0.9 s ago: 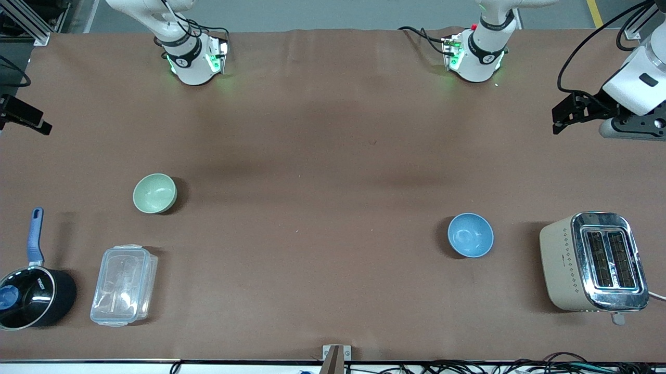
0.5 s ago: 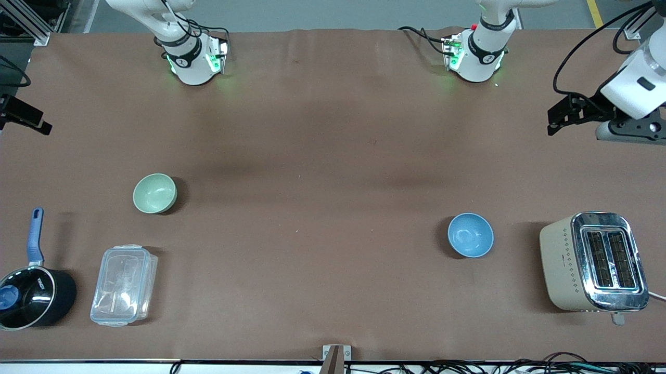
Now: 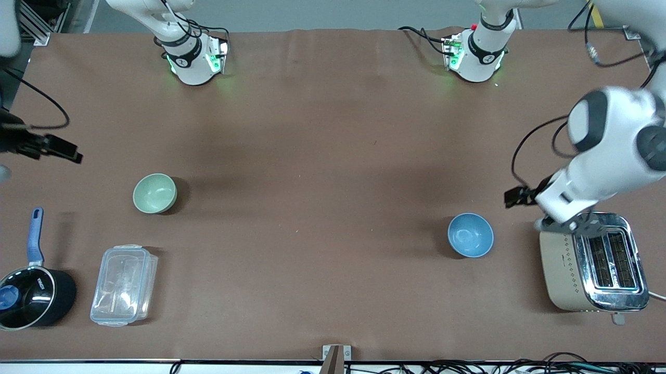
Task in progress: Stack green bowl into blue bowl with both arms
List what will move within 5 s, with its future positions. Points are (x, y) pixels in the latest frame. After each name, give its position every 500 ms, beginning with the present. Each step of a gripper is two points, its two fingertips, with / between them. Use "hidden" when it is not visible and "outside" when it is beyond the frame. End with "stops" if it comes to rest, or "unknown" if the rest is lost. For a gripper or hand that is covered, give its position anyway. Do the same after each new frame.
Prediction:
green bowl: (155, 193) (155, 193) (155, 193) (155, 193) (156, 194) (177, 193) (209, 192) (246, 188) (284, 183) (307, 180) (311, 180)
blue bowl: (470, 235) (470, 235) (469, 235) (440, 231) (374, 205) (333, 189) (318, 185) stops
robot's left gripper: (508, 205)/(543, 209) (479, 231)/(506, 234) (482, 239)/(494, 241) (471, 241)/(472, 242) (395, 211)/(396, 212) (335, 185)/(336, 185) (328, 190)/(336, 191) (382, 210)/(417, 209) (472, 193)/(515, 189) (543, 156)/(592, 157) (566, 132)/(614, 136)
robot's right gripper: (41, 156)/(79, 159) (86, 186)/(117, 188) (121, 190)/(146, 193) (132, 194)/(146, 195) (139, 195)/(140, 195) (132, 192)/(133, 192) (180, 190)/(182, 191) (238, 182)/(240, 182) (280, 177)/(282, 177) (290, 174)/(291, 175) (292, 175)/(293, 175)

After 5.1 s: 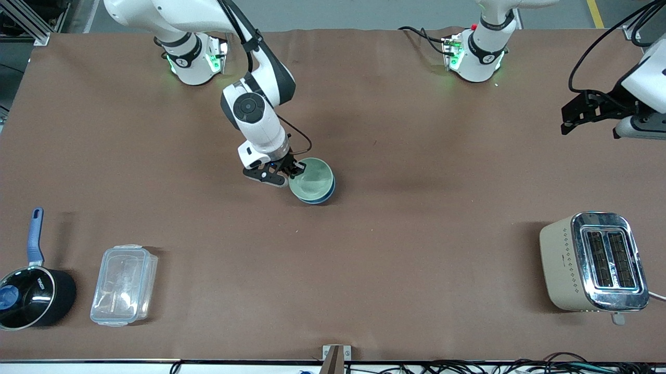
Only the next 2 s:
robot's right gripper: (292, 175)/(293, 176) (293, 177)/(295, 177) (280, 176)/(300, 182) (187, 173)/(220, 185) (68, 140)/(106, 151)

